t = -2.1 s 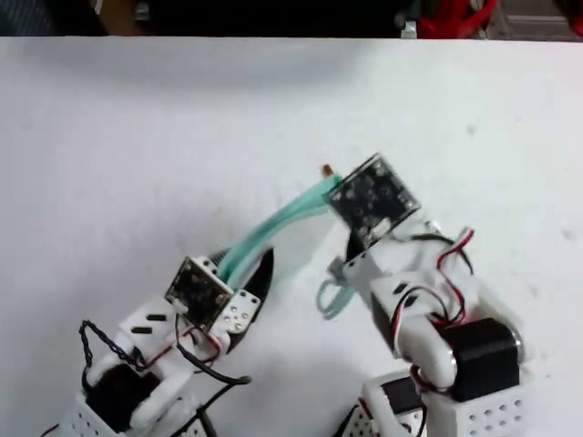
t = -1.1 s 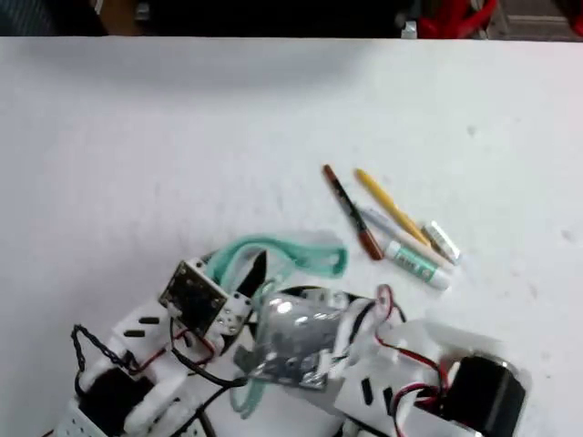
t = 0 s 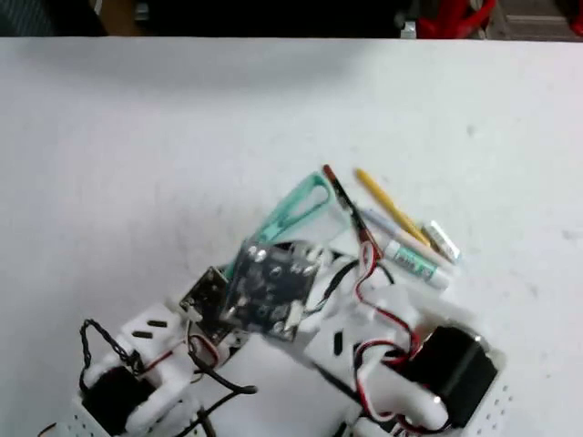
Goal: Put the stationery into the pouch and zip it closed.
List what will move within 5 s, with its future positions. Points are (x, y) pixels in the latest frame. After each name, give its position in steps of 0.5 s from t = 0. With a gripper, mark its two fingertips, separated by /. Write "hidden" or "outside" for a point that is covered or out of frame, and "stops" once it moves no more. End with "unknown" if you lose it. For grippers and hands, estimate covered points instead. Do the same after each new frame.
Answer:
teal mesh zipper pouch: (288, 232) (291, 246) (288, 245) (293, 248) (293, 246) (271, 223) (271, 222) (277, 218) (265, 199) (260, 191) (261, 190)
left gripper: (255, 260)/(271, 265) (257, 263)/(272, 270) (253, 261)/(270, 269) (257, 261)/(270, 271) (261, 260)/(269, 271) (243, 251)/(258, 263) (243, 251)/(258, 263) (249, 249)/(261, 259) (237, 238)/(249, 246) (232, 234)/(245, 241) (232, 233)/(245, 240)
right gripper: (249, 258)/(257, 249) (251, 296)/(259, 288) (251, 296)/(259, 288) (251, 316)/(259, 307) (262, 324)/(278, 304) (345, 262)/(409, 198) (414, 228)/(448, 197) (393, 239)/(430, 214) (383, 239)/(418, 215) (384, 236)/(418, 211) (391, 229)/(424, 205)

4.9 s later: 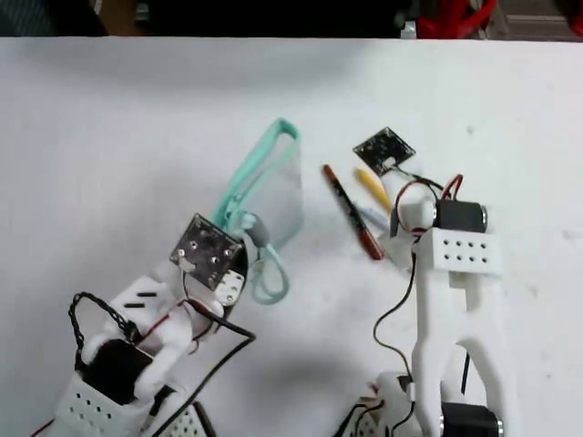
teal mesh zipper pouch: (261, 190) (261, 190) (263, 190) (263, 189) (263, 188) (269, 190) (273, 191) (275, 192) (277, 192) stops
yellow pen: (393, 208) (393, 208) (393, 208) (397, 203) (404, 198) (396, 146) (340, 114) (307, 103) (299, 99) hidden hidden
left gripper: (232, 233)/(245, 240) (233, 233)/(246, 240) (235, 234)/(249, 240) (236, 234)/(250, 240) (237, 234)/(251, 240) (240, 236)/(255, 244) stops
right gripper: (391, 230)/(424, 206) (390, 218)/(422, 194) (378, 205)/(406, 187) (379, 196)/(399, 183) (384, 188)/(395, 180) (376, 134)/(392, 127) (324, 110)/(343, 102) (293, 97)/(312, 90) (285, 88)/(306, 85) (298, 133)/(348, 110) (377, 152)/(423, 134)

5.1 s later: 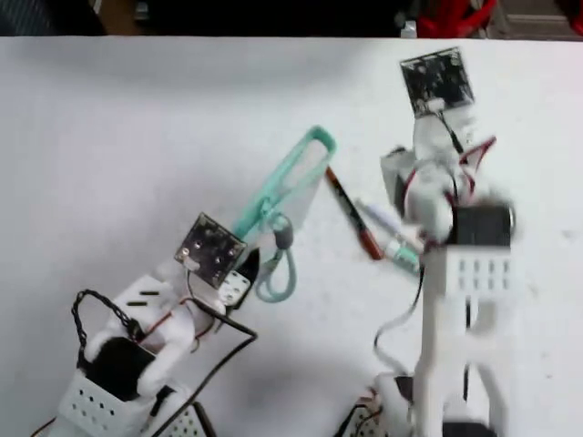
teal mesh zipper pouch: (280, 193) (280, 193) (280, 193) (281, 194) (281, 194) (281, 194) (281, 194) (283, 195) (270, 188) (247, 177) (242, 174)
pale lavender pen: (405, 237) (405, 237) (409, 230) hidden (340, 77) (294, 66) (309, 79) hidden hidden hidden hidden
left gripper: (241, 237)/(259, 247) (241, 237)/(259, 247) (241, 237)/(259, 247) (243, 237)/(260, 247) (243, 238)/(261, 248) (243, 238)/(261, 248) (243, 238)/(261, 248) (244, 238)/(261, 248) (235, 235)/(252, 244) (221, 229)/(238, 236) (218, 228)/(233, 234)
right gripper: (395, 155)/(439, 139) (376, 216)/(407, 198) (382, 215)/(397, 205) (405, 154)/(419, 147) (318, 51)/(343, 44) (271, 43)/(298, 40) (294, 55)/(317, 52) (306, 112)/(346, 96) (317, 153)/(357, 135) (328, 184)/(355, 171) (342, 175)/(362, 165)

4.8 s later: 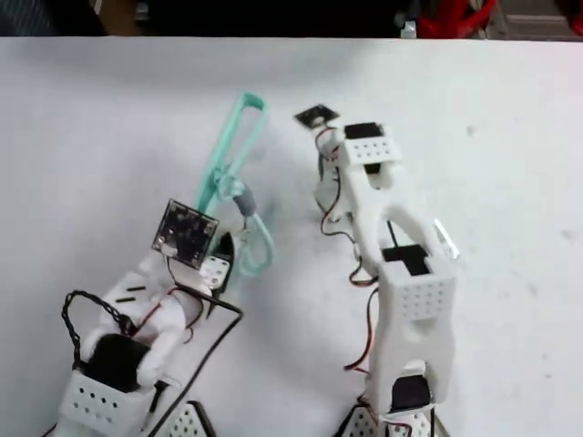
teal mesh zipper pouch: (233, 170) (254, 179) (271, 187) (272, 187) (274, 187) (274, 188) (274, 188) (274, 188) (274, 188) (268, 183) (262, 178)
brown and black marker: hidden hidden (361, 58) (321, 64) (293, 75) (290, 67) (293, 74) hidden hidden hidden hidden
left gripper: (212, 225)/(229, 231) (226, 232)/(240, 239) (237, 238)/(250, 246) (237, 238)/(250, 246) (238, 238)/(250, 247) (238, 239)/(251, 247) (238, 239)/(251, 247) (238, 239)/(251, 247) (238, 239)/(251, 247) (233, 235)/(246, 243) (228, 232)/(241, 239)
right gripper: (334, 203)/(354, 192) (354, 133)/(373, 125) (348, 76)/(369, 68) (307, 80)/(330, 70) (284, 87)/(302, 77) (281, 71)/(299, 63) (284, 81)/(301, 75) (307, 109)/(338, 99) (353, 128)/(411, 109) (374, 182)/(415, 163) (394, 235)/(420, 217)

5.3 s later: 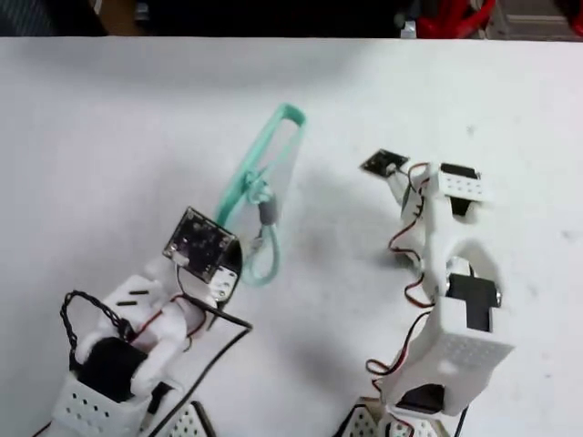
teal mesh zipper pouch: (259, 175) (259, 173) (260, 173) (259, 173) (255, 176) (247, 183) (245, 184) (245, 184) (245, 184) (246, 184) (240, 180)
green and white glue stick: (417, 265) hidden (324, 98) (272, 102) (267, 109) (268, 122) (265, 127) (262, 130) (259, 132) (261, 132) (242, 120)
right gripper: (406, 267)/(423, 249) (423, 199)/(446, 188) (329, 111)/(363, 99) (253, 93)/(283, 81) (256, 100)/(291, 85) (279, 110)/(328, 89) (274, 101)/(319, 83) (262, 87)/(299, 74) (255, 92)/(290, 81) (308, 91)/(337, 82) (254, 87)/(282, 75)

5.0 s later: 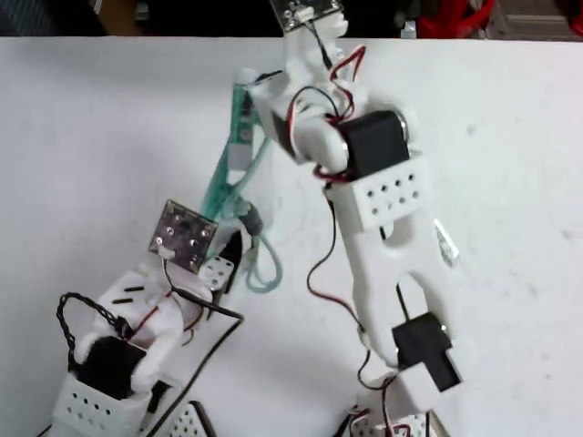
green and white glue stick: (242, 120) (254, 126) (256, 125) (255, 123) (253, 125) (245, 135) (252, 134) (259, 133) (265, 130) (267, 120) (254, 109)
left gripper: (217, 223)/(240, 229) (217, 223)/(241, 229) (217, 223)/(241, 229) (217, 223)/(241, 229) (217, 223)/(244, 231) (217, 223)/(254, 236) stops
right gripper: (254, 87)/(282, 75) (251, 86)/(284, 76) (257, 89)/(288, 94) (249, 86)/(280, 90) (242, 86)/(275, 89) (222, 97)/(258, 91) (234, 97)/(269, 93) (246, 97)/(280, 96) (255, 95)/(289, 95) (250, 86)/(288, 80) (228, 82)/(264, 66)

